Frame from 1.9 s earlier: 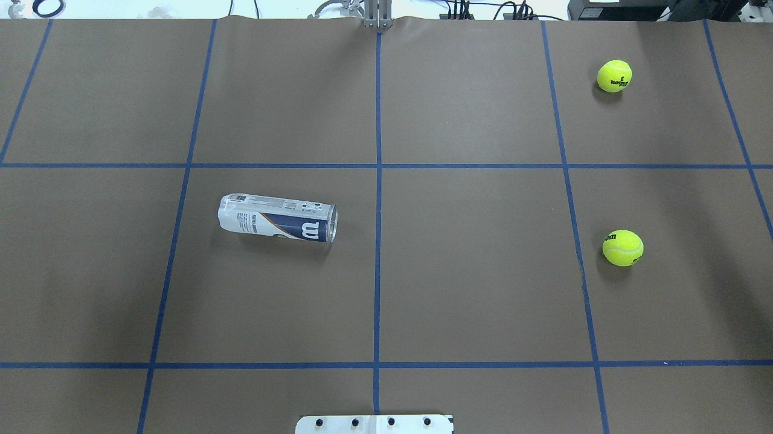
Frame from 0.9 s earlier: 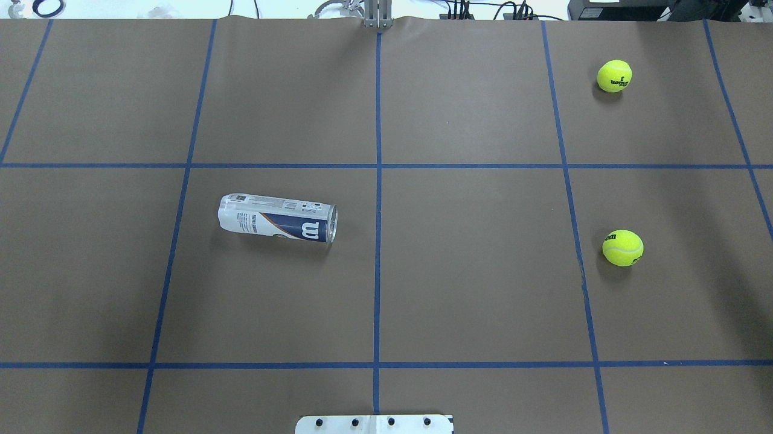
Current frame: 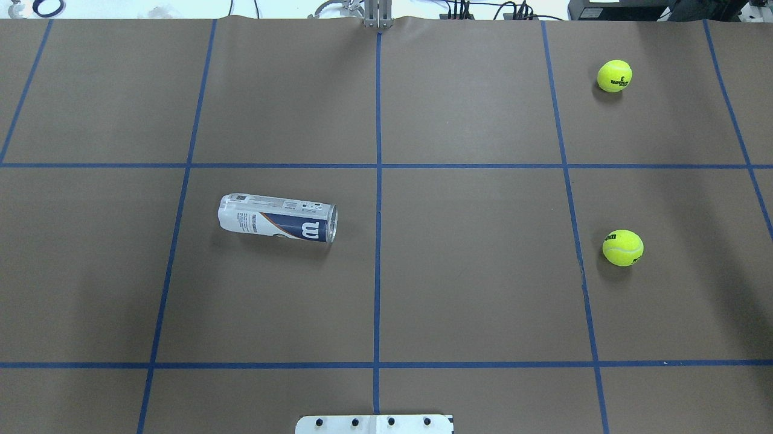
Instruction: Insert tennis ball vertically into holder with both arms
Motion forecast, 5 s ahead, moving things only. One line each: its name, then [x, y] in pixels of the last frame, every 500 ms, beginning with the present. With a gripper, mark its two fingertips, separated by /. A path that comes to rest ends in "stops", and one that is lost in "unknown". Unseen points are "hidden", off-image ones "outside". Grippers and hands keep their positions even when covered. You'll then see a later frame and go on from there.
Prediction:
robot's left gripper: outside outside/[14, 175] [162, 152]/[173, 191] [282, 184]/[291, 230] [336, 199]/[338, 245] [330, 202]/[323, 247] [334, 204]/[326, 247] [335, 202]/[328, 245] [334, 202]/[327, 244] [336, 203]/[330, 243] [336, 201]/[330, 236]

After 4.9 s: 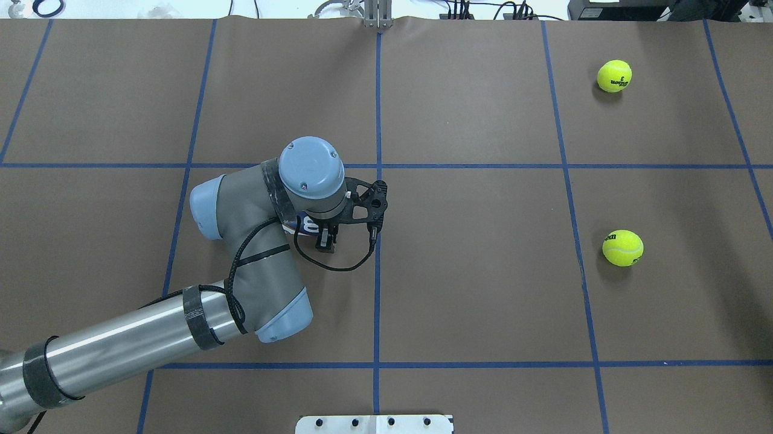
Wilson tennis ball can: [278, 216] [289, 186] [314, 172] [341, 160] [368, 148] [374, 147] [379, 152] [389, 163] [395, 177] [388, 185] [382, 191]
yellow tennis ball: [623, 248] [623, 248] [623, 248] [623, 248] [623, 248] [623, 248] [621, 248] [614, 245] [575, 217] [520, 175] [471, 144]
robot's left gripper: [335, 204]/[329, 241] [342, 166]/[341, 203] [349, 142]/[362, 180] [355, 108]/[377, 145] [373, 97]/[400, 134] [379, 95]/[407, 131] [382, 100]/[410, 136] [390, 114]/[420, 149] [394, 130]/[423, 163] [387, 142]/[414, 175] [378, 146]/[404, 179]
robot's right gripper: outside outside [750, 173]/outside [665, 181]/[709, 192] [611, 220]/[654, 228] [605, 246]/[650, 252] [599, 248]/[643, 253] [596, 245]/[627, 248] [558, 216]/[589, 223] [491, 157]/[524, 173] [452, 134]/[488, 153]

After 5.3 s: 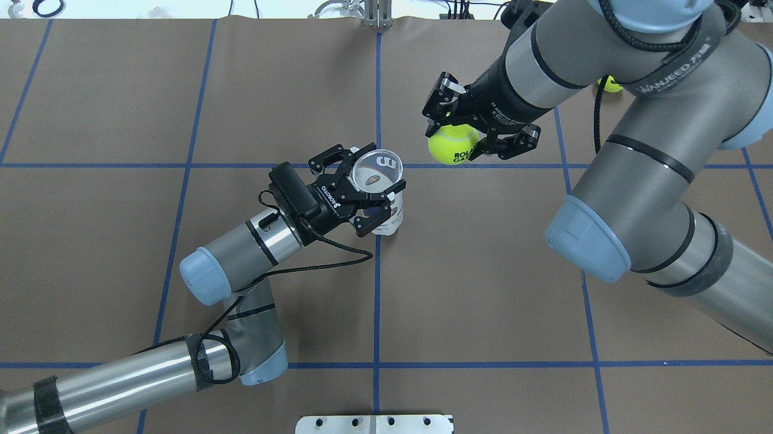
yellow tennis ball: [453, 142] [411, 149] [395, 150] [386, 154] [382, 166] [379, 172] hidden hidden hidden hidden hidden
robot's left gripper: [377, 148]/[404, 181] [376, 151]/[402, 183] [377, 155]/[403, 188] [378, 156]/[404, 189] [378, 156]/[404, 189] [378, 156]/[404, 189] [377, 155]/[404, 190] [376, 155]/[404, 191] [375, 155]/[404, 191] [379, 159]/[407, 195] [383, 162]/[412, 199]
robot's right gripper: [429, 134]/[466, 154] [391, 142]/[428, 162] [374, 141]/[412, 161] [365, 145]/[402, 165] [362, 159]/[399, 178] [356, 158]/[408, 184] [372, 148]/[424, 175] [419, 122]/[468, 149] [503, 90]/[550, 109] [560, 71]/[607, 85] [576, 72]/[624, 85]

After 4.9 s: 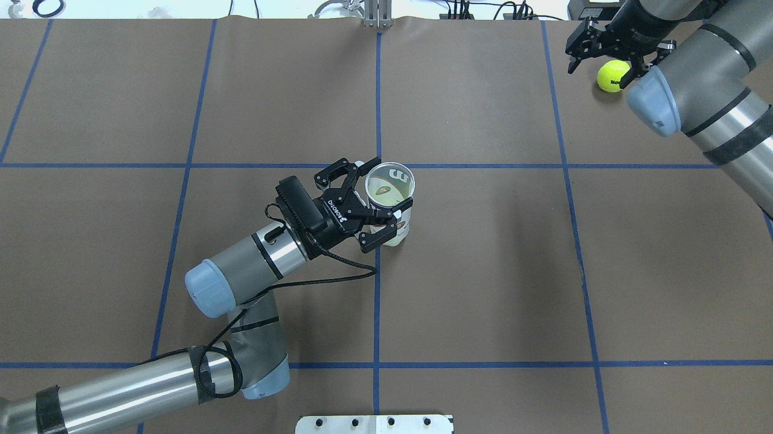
yellow tennis ball: [614, 76] [614, 76] [614, 76] [614, 76] [614, 76] [614, 76] [612, 76] [608, 71] [602, 61] [565, 77] [471, 127]
robot's right gripper: [571, 72]/[618, 85] [586, 75]/[633, 85] [613, 73]/[661, 80] [622, 76]/[668, 83] [623, 81]/[667, 86] [606, 82]/[647, 88] [599, 79]/[638, 84] [596, 79]/[633, 82] [593, 67]/[621, 70] [550, 70]/[583, 82] [447, 123]/[481, 143]

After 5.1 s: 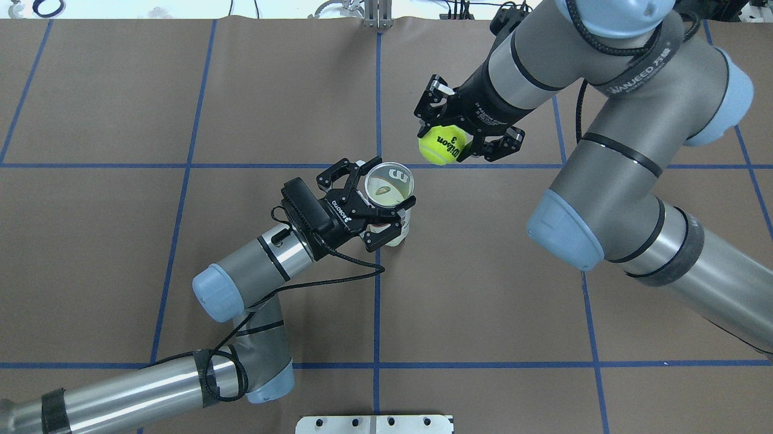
yellow tennis ball: [442, 142] [412, 157] [399, 166] [391, 197] [390, 206] stops
robot's left gripper: [382, 161]/[413, 197] [383, 163]/[414, 199] [383, 164]/[415, 200] [383, 164]/[415, 201] [383, 162]/[414, 199] [291, 168]/[321, 208] [184, 129]/[217, 157] [103, 67]/[145, 85] [46, 43]/[98, 56] [0, 79]/[50, 84] outside
robot's right gripper: [424, 134]/[458, 155] [390, 152]/[425, 173] [379, 158]/[415, 179] [370, 158]/[420, 187] [376, 150]/[426, 180] [449, 119]/[497, 145] [559, 97]/[608, 111] [621, 84]/[669, 91] [673, 103]/[718, 108] [712, 112]/[758, 115] [727, 116]/[772, 119]

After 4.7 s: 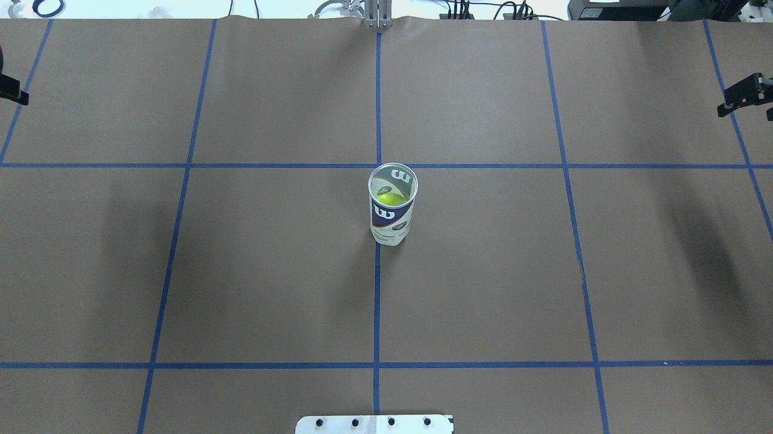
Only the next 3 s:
robot's left gripper: outside/[21, 103] outside outside outside outside stops
robot's right gripper: [720, 113]/[765, 117] [730, 119]/outside [732, 124]/outside [733, 127]/outside stops

